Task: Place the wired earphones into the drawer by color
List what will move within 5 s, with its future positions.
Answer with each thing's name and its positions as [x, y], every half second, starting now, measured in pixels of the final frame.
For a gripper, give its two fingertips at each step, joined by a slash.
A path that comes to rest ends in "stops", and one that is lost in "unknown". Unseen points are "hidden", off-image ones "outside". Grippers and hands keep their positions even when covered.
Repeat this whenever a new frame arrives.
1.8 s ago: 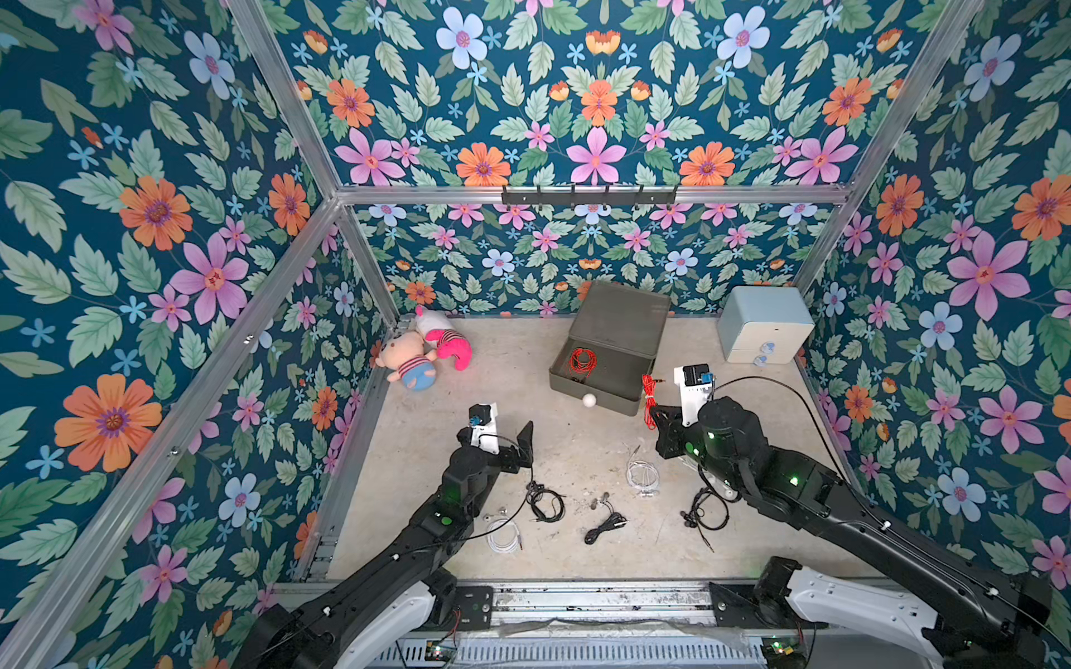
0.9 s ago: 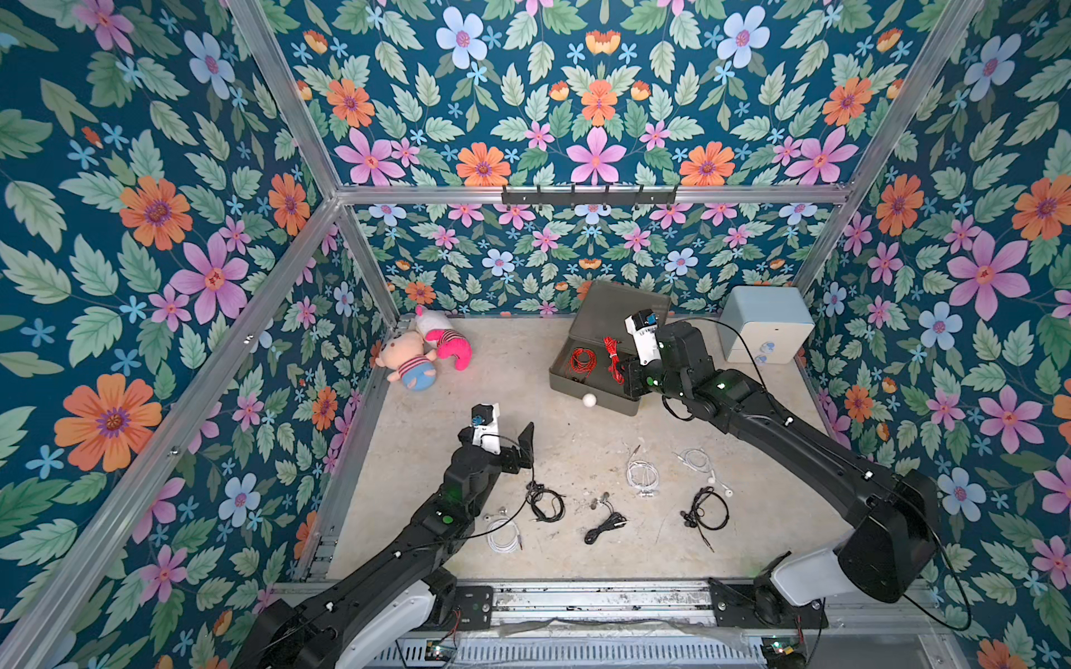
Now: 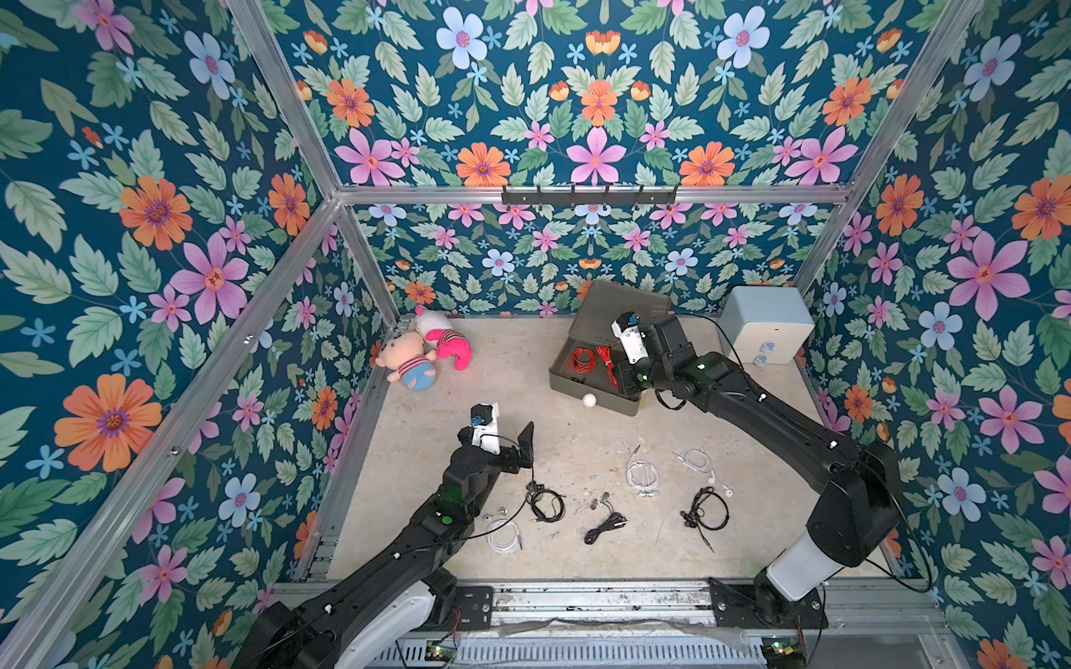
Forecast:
left gripper: [465, 428]/[532, 421] [467, 428]/[534, 421] [471, 426]/[538, 423] [476, 425]/[542, 425] [484, 422]/[548, 426] [521, 406]/[560, 418] [546, 398]/[573, 409] [567, 391]/[587, 400] [576, 391]/[592, 401] [581, 393]/[596, 400] [584, 395]/[597, 400]
right gripper: [609, 368]/[613, 361] [607, 371]/[621, 358] [625, 375]/[643, 364] [654, 379]/[678, 376] [671, 399]/[698, 403] [674, 412]/[706, 420] [676, 416]/[711, 423] stops

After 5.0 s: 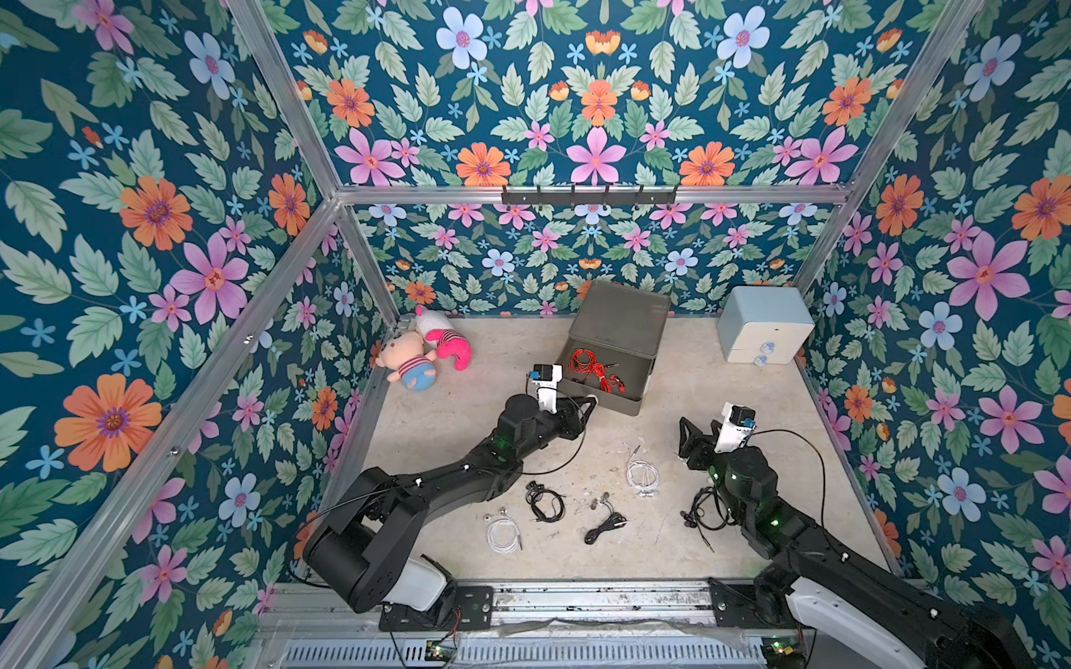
red wired earphones: [599, 373] [599, 373] [599, 373] [601, 368] [605, 362] [610, 355] [614, 351] hidden hidden hidden hidden
gray drawer with white knob: [599, 375] [599, 375] [599, 375] [601, 370] [605, 363] [608, 356] [611, 350] stops
left gripper: [584, 395]/[597, 400] [586, 395]/[599, 400] [586, 395]/[599, 400] [588, 388]/[600, 393] [592, 381]/[603, 386] [597, 370]/[608, 375] [600, 363]/[612, 366] [602, 357]/[614, 361] [600, 355]/[613, 360] [593, 362]/[608, 367] [589, 371]/[606, 376]

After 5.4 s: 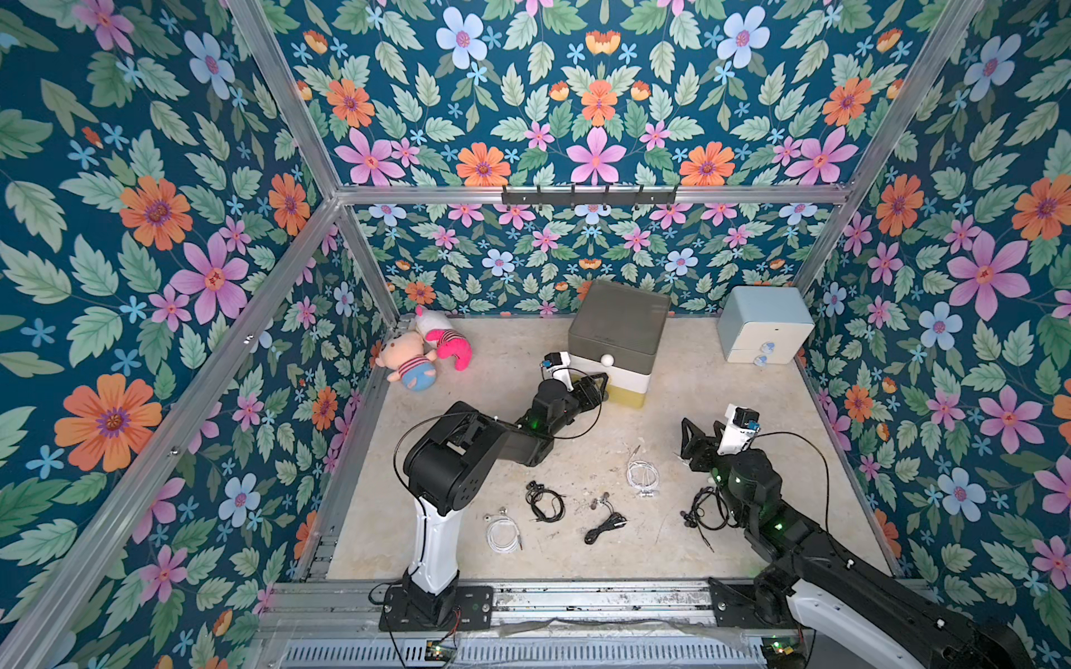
white drawer with yellow knob: [611, 366] [611, 366] [610, 367] [608, 372] [605, 379] [602, 386] stops
left gripper: [594, 371]/[607, 375] [597, 370]/[609, 375] [598, 372]/[610, 377] [594, 380]/[606, 385] [590, 390]/[601, 395] [586, 400]/[598, 404] [583, 406]/[595, 410] [579, 408]/[594, 410] [547, 416]/[573, 414] [507, 427]/[551, 421] [473, 437]/[539, 432]
right gripper: [683, 418]/[718, 421] [683, 418]/[718, 421] [683, 418]/[718, 421] [683, 418]/[718, 421] [683, 418]/[718, 421] [683, 418]/[718, 421] [683, 418]/[718, 421] [683, 418]/[718, 421] [676, 427]/[710, 430] [665, 440]/[696, 440] [653, 459]/[674, 450]

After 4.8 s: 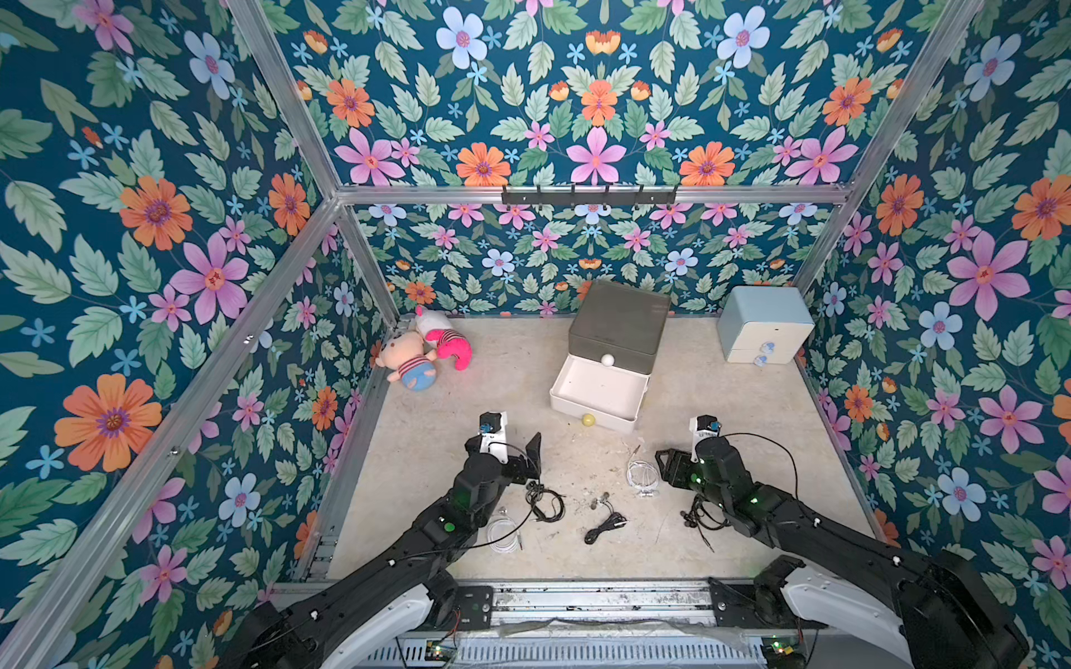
white wired earphones: [643, 475] [643, 475] [643, 475] [641, 476] [639, 476] [641, 471] [650, 450] [650, 418] [628, 389] [606, 387] [603, 395]
right gripper: [654, 455]/[678, 448] [649, 467]/[668, 455] [644, 478]/[658, 462] [647, 478]/[656, 467] [650, 478]/[655, 470] [653, 472]/[658, 465] [662, 451]/[667, 445] [662, 416]/[667, 411] [639, 389]/[644, 384] [616, 386]/[622, 381] [613, 395]/[622, 387]

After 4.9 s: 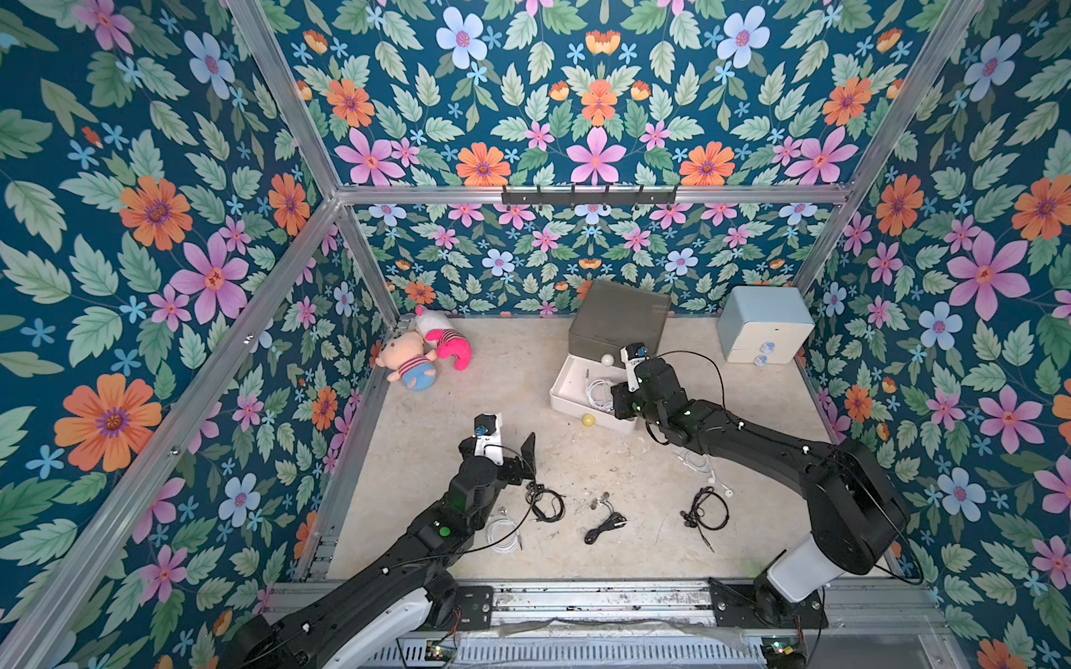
white wired earphones: [504, 534] [504, 534] [504, 534] [504, 534] [504, 534] [504, 534] [505, 532] [507, 530] [508, 527] [518, 496] [530, 457]
left gripper: [465, 438]/[534, 432] [475, 455]/[528, 450] [484, 472]/[522, 469] [490, 492]/[516, 490] [488, 515]/[514, 511] [490, 528]/[515, 523] [496, 530]/[515, 526] [500, 528]/[514, 525] [505, 526]/[514, 524] [511, 498]/[520, 497] [519, 463]/[527, 465]
right gripper: [611, 393]/[618, 385] [624, 404]/[638, 397] [637, 415]/[658, 410] [651, 422]/[679, 420] [661, 419]/[693, 419] [665, 417]/[699, 417] stops

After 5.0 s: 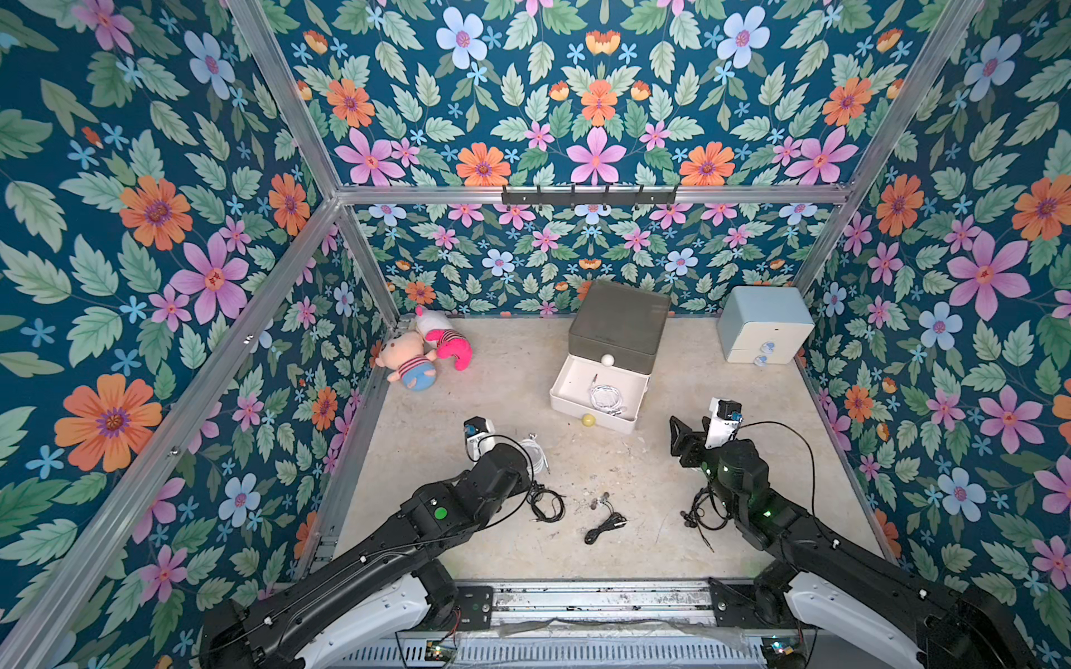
white wired earphones: [530, 457] [561, 411] [574, 386] stops
left gripper: [519, 463]/[527, 465] [551, 420]/[559, 423] [567, 396]/[574, 400] [572, 388]/[579, 391] [574, 378]/[586, 395] [556, 368]/[578, 372] [491, 412]/[545, 409] [472, 425]/[539, 421] stops
right gripper: [671, 416]/[706, 418] [673, 415]/[708, 418] [673, 415]/[708, 416] [676, 415]/[711, 416] [678, 413]/[713, 416] [678, 414]/[713, 417] [676, 424]/[708, 427] [694, 455]/[706, 433] [699, 465]/[710, 443] [696, 465]/[705, 442] [693, 463]/[701, 445]

